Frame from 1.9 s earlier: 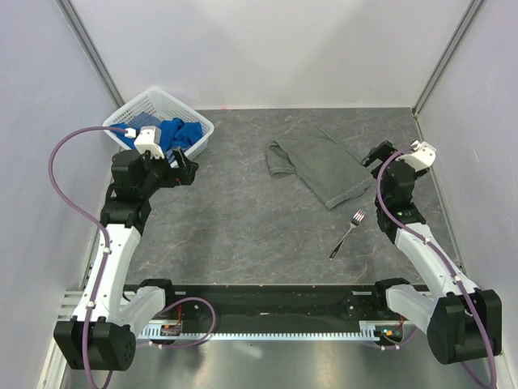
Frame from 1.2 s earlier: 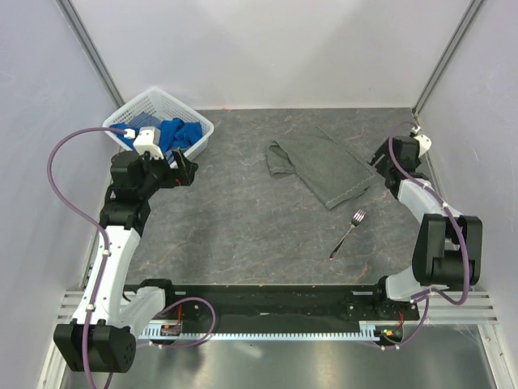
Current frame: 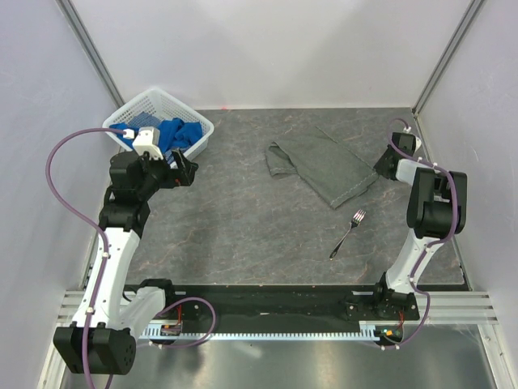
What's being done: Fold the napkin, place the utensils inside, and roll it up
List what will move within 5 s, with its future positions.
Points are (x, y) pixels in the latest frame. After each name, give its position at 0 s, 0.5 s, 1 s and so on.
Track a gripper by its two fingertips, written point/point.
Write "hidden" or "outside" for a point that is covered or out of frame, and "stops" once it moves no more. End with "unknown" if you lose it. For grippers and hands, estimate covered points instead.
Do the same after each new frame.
gray cloth napkin: (320, 165) (316, 165) (307, 177) (302, 180) (302, 180) (307, 179) (322, 185) (307, 193) (270, 226) (265, 223) (262, 221)
robot's left gripper: (170, 165)/(196, 164) (174, 165)/(198, 164) (193, 203)/(211, 197) (226, 214)/(243, 210) (243, 203)/(255, 199) (276, 208)/(276, 208) (289, 219)/(303, 220) (249, 194)/(266, 193) (211, 184)/(232, 180) (211, 204)/(230, 200) (217, 214)/(234, 210)
robot's right gripper: (379, 171)/(379, 171) (343, 154)/(343, 154) (257, 186)/(266, 185) (301, 168)/(316, 170) (310, 168)/(325, 171) (305, 169)/(320, 172) (296, 153)/(310, 157) (278, 158)/(278, 158) (244, 230)/(251, 224) (290, 235)/(305, 231) (308, 248)/(324, 247)

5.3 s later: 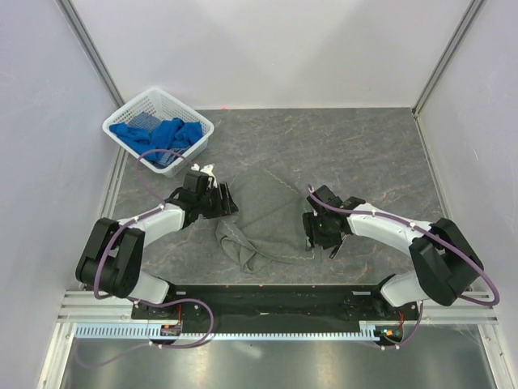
gray cloth napkin: (263, 220) (270, 218) (274, 214) (277, 214) (278, 214) (278, 215) (272, 210) (261, 204) (264, 206) stops
robot's left gripper: (223, 211)/(237, 209) (231, 206)/(231, 206) (216, 170)/(219, 170) (245, 197)/(261, 199) (242, 208)/(257, 211) (234, 215)/(239, 217) (237, 194)/(237, 194) (232, 160)/(232, 160) (208, 171)/(231, 173) (221, 209)/(231, 210) (224, 215)/(233, 215)
robot's right gripper: (307, 249)/(322, 247) (316, 246)/(316, 246) (329, 214)/(329, 214) (327, 219)/(327, 219) (325, 219)/(325, 219) (325, 220)/(325, 220) (326, 220)/(326, 220) (337, 212)/(337, 212) (336, 212)/(336, 212) (330, 213)/(330, 213) (329, 213)/(329, 213)

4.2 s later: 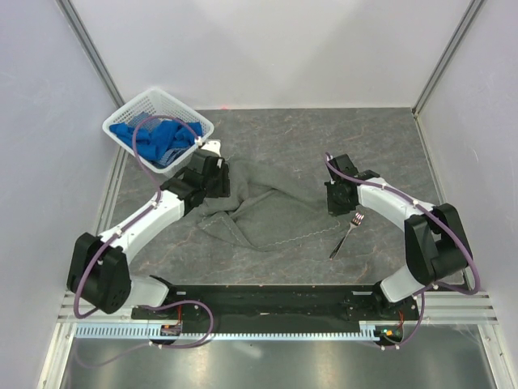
gray cloth napkin: (265, 207) (265, 207) (265, 207) (265, 207) (265, 207) (260, 199) (255, 177) (258, 161) (266, 176) (262, 153) (265, 164)
robot's left gripper: (212, 186)/(229, 187) (222, 213)/(232, 213) (224, 220)/(235, 219) (223, 223)/(235, 223) (227, 228)/(228, 228) (213, 202)/(213, 202) (200, 173)/(200, 173) (159, 104)/(159, 104) (175, 83)/(175, 83) (148, 95)/(148, 95) (182, 70)/(182, 70)
robot's right gripper: (333, 214)/(333, 214) (330, 213)/(330, 213) (329, 213)/(329, 213) (328, 214)/(328, 214) (328, 213)/(328, 213) (328, 203)/(328, 203) (326, 184)/(326, 184) (352, 123)/(352, 123) (352, 113)/(352, 113) (362, 126)/(362, 126) (350, 116)/(350, 116)

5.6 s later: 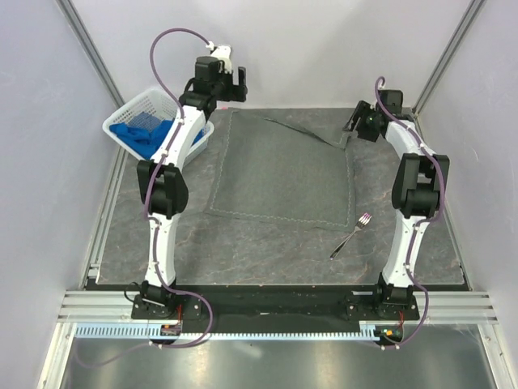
robot's left gripper: (224, 88)/(247, 90) (256, 123)/(279, 129) (252, 180)/(272, 182) (247, 192)/(267, 194) (246, 194)/(266, 195) (246, 195)/(267, 197) (248, 175)/(271, 179) (152, 158)/(177, 148) (144, 171)/(168, 160) stops
robot's right gripper: (344, 129)/(357, 135) (335, 135)/(349, 142) (333, 146)/(344, 152) (336, 144)/(342, 148) (339, 136)/(339, 136) (351, 118)/(351, 118) (347, 118)/(353, 129) (259, 150)/(272, 148) (203, 216)/(213, 206) (204, 220)/(211, 211) (204, 220)/(209, 212)

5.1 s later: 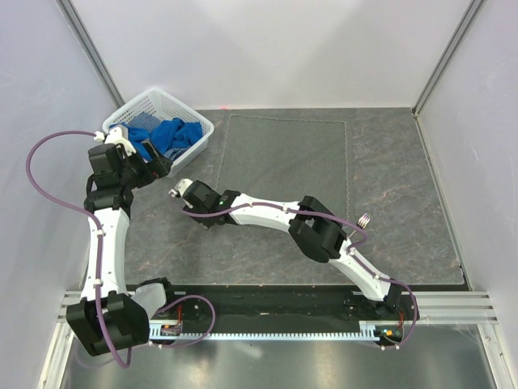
gray cloth napkin: (282, 171) (281, 172) (277, 176) (284, 173) (294, 166) (300, 161) (302, 159) (305, 156) (306, 155) (308, 154) (310, 152)
robot's right gripper: (204, 220)/(209, 213) (204, 217)/(204, 217) (200, 216)/(200, 216) (264, 154)/(264, 154) (303, 137)/(303, 137) (322, 127)/(322, 127) (333, 122)/(333, 122) (339, 120)/(339, 120) (341, 118)/(341, 118) (346, 115)/(346, 115) (352, 115)/(352, 115)

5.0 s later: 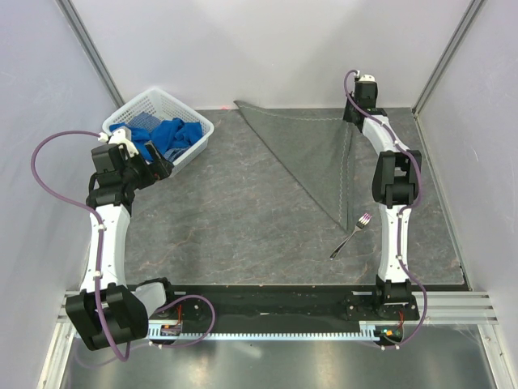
gray cloth napkin: (310, 152) (313, 151) (313, 152) (313, 152) (313, 152) (312, 153) (305, 158) (298, 162) stops
robot's left gripper: (148, 175)/(171, 164) (148, 175)/(171, 165) (148, 175)/(171, 165) (149, 175)/(172, 165) (152, 175)/(175, 166) (154, 175)/(176, 166) (156, 175)/(178, 166) (160, 175)/(181, 167) (164, 176)/(185, 168) stops
robot's right gripper: (350, 115)/(350, 115) (353, 112)/(353, 112) (350, 118)/(350, 118) (339, 121)/(358, 123) (279, 132)/(298, 129) (275, 148)/(291, 147) (267, 162)/(283, 160) (308, 203)/(328, 209) (342, 225)/(357, 235) (345, 239)/(356, 248) (353, 242)/(353, 242)

